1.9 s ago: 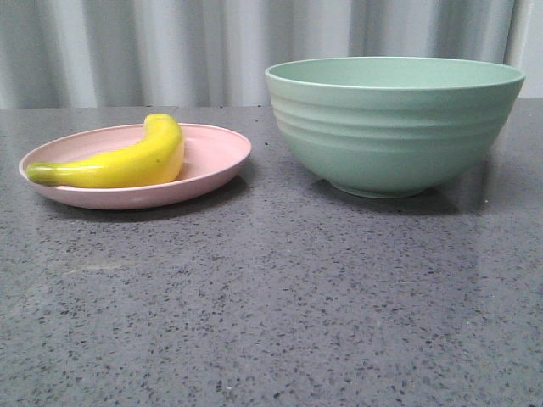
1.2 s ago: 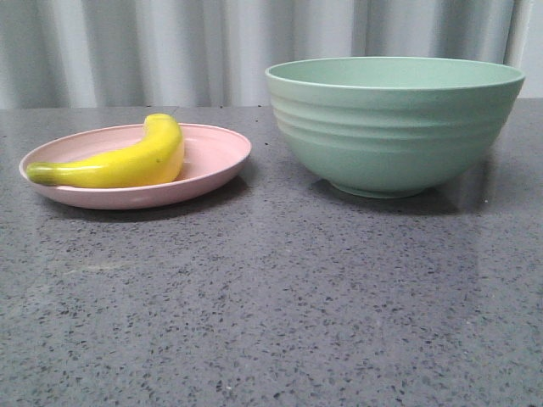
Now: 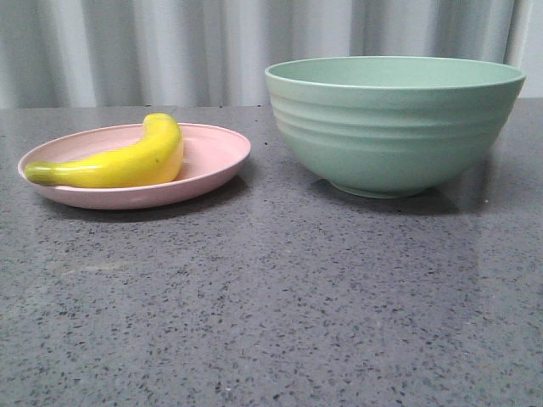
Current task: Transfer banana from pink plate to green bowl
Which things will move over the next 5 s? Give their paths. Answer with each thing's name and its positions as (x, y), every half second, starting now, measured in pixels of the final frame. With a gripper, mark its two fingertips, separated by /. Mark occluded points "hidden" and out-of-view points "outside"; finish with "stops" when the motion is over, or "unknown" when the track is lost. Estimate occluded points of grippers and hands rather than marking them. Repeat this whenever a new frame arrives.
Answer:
yellow banana: (123, 161) (123, 161) (123, 161) (123, 161) (123, 161) (123, 161) (123, 161) (123, 161) (120, 161) (123, 101) (148, 25)
left gripper: outside outside outside outside outside outside outside (163, 173)/(103, 160) (156, 182)/(109, 165) (166, 122)/(115, 102) (199, 55)/(148, 36)

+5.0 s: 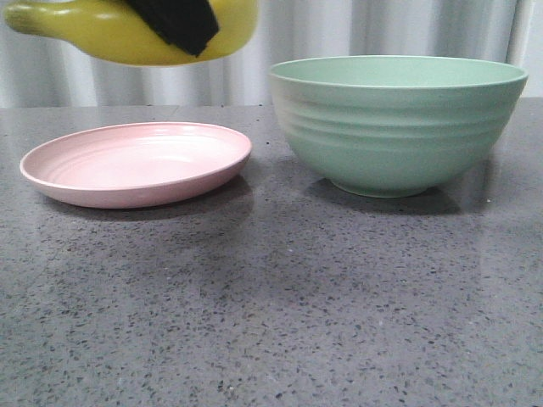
yellow banana: (148, 25) (176, 35) (199, 57) (213, 98) (272, 24) (372, 40) (427, 87) (435, 97) stops
left gripper: (199, 55)/(148, 36) (228, 73)/(175, 52) (249, 81)/(194, 63) (259, 76)/(202, 69) outside outside outside outside outside outside outside
right gripper: outside outside (335, 34)/(320, 6) (327, 44)/(312, 10) outside outside outside outside outside outside outside

